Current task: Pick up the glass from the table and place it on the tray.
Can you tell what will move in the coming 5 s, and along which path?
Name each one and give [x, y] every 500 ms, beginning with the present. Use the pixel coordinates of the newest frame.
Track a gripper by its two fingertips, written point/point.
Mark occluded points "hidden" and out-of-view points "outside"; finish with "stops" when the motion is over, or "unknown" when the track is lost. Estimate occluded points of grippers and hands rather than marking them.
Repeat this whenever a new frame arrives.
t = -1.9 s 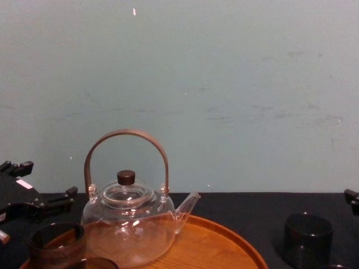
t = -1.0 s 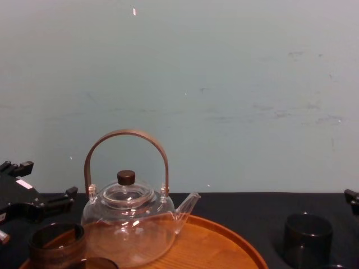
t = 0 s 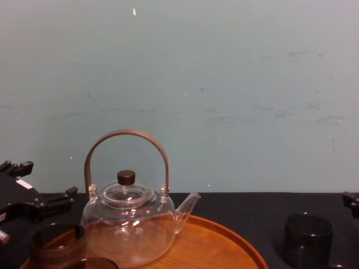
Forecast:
right gripper: [346, 198]/[358, 183] [350, 202]/[358, 186] outside outside outside outside outside [343, 268]/[349, 267] [341, 268]/[348, 266] [337, 268]/[346, 259] [331, 268]/[342, 243]

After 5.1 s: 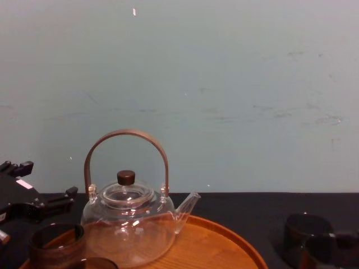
smoky glass cup: [329, 261] [274, 235] [214, 242] [207, 252] [199, 263] [196, 267] stops
right gripper: [330, 268]/[341, 241] [266, 236]/[286, 203] [205, 249]/[227, 210] [197, 257]/[219, 233] [189, 266]/[211, 256] [186, 268]/[208, 265] [185, 268]/[209, 264] [196, 268]/[218, 263] [243, 268]/[261, 248] [313, 246]/[340, 220] [321, 242]/[351, 217]

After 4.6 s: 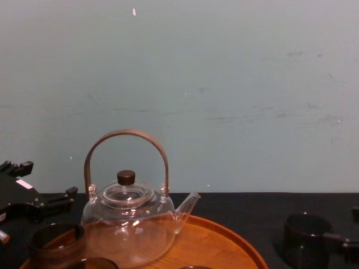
smoky glass cup: [308, 241] [308, 241] [308, 241] [308, 241] [308, 241] [308, 241] [309, 240] [307, 233] [288, 218] [246, 205] [223, 221]
right gripper: [327, 242]/[356, 214] [320, 242]/[350, 217] [312, 242]/[345, 221] [305, 242]/[340, 224] [298, 241]/[332, 224] [292, 240]/[325, 223] [288, 239]/[321, 223] [287, 232]/[319, 216] [270, 217]/[299, 199] [228, 205]/[256, 183] [208, 222]/[233, 198]

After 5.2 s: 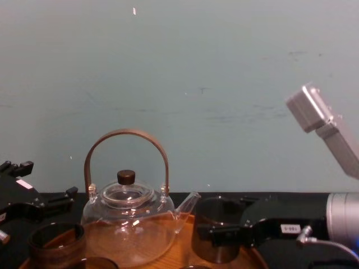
smoky glass cup: [217, 230] [217, 244] [217, 248] stops
right gripper: [201, 232]/[227, 207] [199, 251]/[225, 224] [199, 255]/[225, 228] [199, 256]/[226, 228] [199, 257]/[227, 229] [236, 245]/[262, 216] [275, 227]/[302, 200] [315, 198]/[353, 182] [321, 214]/[358, 198] [323, 217]/[358, 202] [323, 217]/[358, 202]

